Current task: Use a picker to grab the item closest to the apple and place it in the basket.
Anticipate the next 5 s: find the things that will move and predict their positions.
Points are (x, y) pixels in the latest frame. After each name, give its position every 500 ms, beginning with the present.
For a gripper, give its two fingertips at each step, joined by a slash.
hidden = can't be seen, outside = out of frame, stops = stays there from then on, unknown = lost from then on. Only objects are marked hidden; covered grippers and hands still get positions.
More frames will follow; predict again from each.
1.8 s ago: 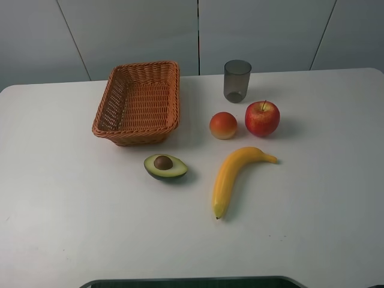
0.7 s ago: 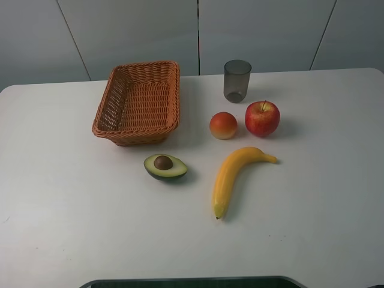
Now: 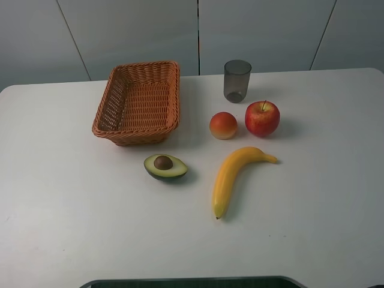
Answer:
black robot gripper: outside outside (283, 115)/(277, 107) (223, 121)/(218, 117) (216, 140)/(214, 121) (220, 136)/(219, 117) (221, 141)/(222, 120) (220, 141)/(223, 120) (220, 139)/(224, 122) stops

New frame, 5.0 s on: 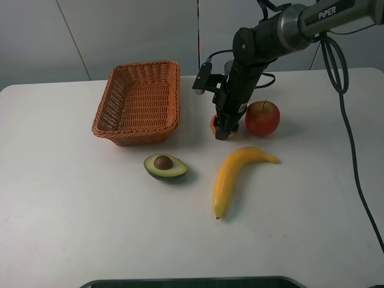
small round orange-red bun: (224, 125) (229, 110) (202, 72) (160, 55) (155, 75) (154, 96) (128, 110) stops
black robot gripper: (221, 139)/(225, 123) (222, 124)/(228, 107) (186, 83)/(196, 66) (142, 63)/(152, 49) (134, 83)/(146, 70) (130, 97)/(137, 80) (131, 93)/(130, 72) outside outside outside outside

